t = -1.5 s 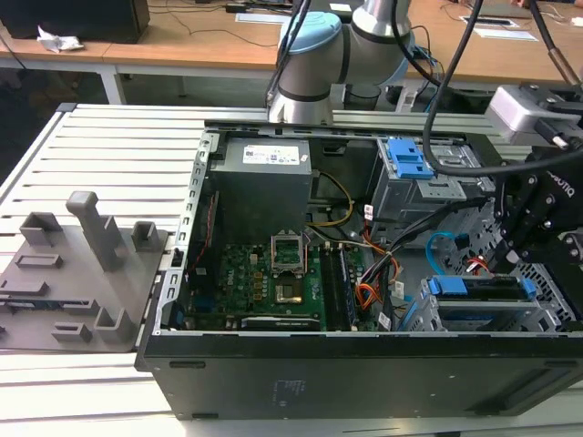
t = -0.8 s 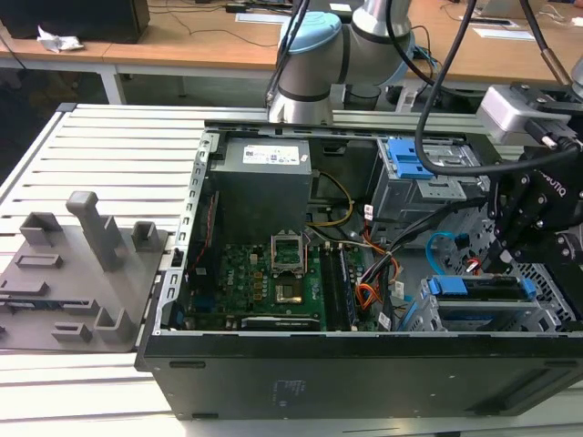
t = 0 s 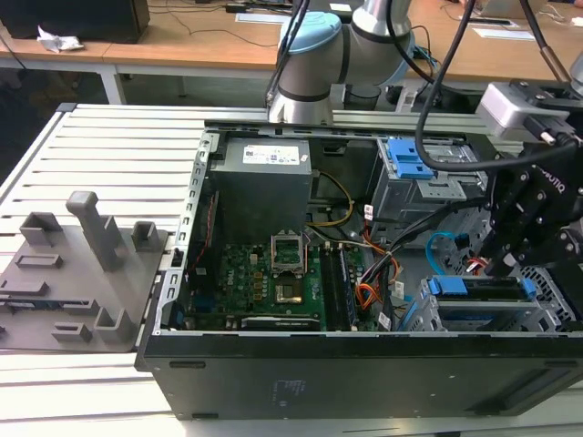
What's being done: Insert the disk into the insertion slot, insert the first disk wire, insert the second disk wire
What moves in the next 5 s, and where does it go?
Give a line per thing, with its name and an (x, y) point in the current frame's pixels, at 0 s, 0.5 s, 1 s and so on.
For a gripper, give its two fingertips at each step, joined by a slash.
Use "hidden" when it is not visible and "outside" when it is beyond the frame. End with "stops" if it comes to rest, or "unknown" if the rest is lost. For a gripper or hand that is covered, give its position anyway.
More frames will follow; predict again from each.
blue SATA cable: (439, 248) (439, 248) (439, 248) (439, 248) (439, 248) (439, 248) (440, 250) (441, 253) (443, 255) (447, 256) (452, 257)
gripper: (488, 252)/(497, 267) (484, 236)/(492, 250) (468, 228)/(476, 242) (461, 228)/(470, 242) (453, 230)/(463, 243) (453, 231)/(463, 244) (457, 235)/(460, 240) (457, 236)/(460, 240) (470, 263)/(474, 268) (474, 275)/(478, 280) (475, 276)/(478, 281)

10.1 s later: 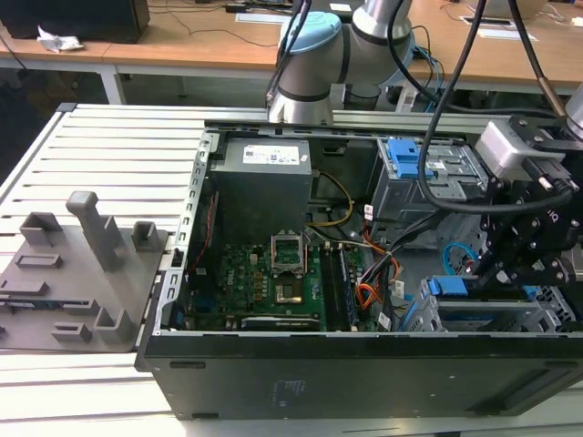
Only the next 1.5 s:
gripper: (485, 270)/(491, 281) (494, 259)/(500, 269) (488, 261)/(489, 262) (484, 261)/(484, 262)

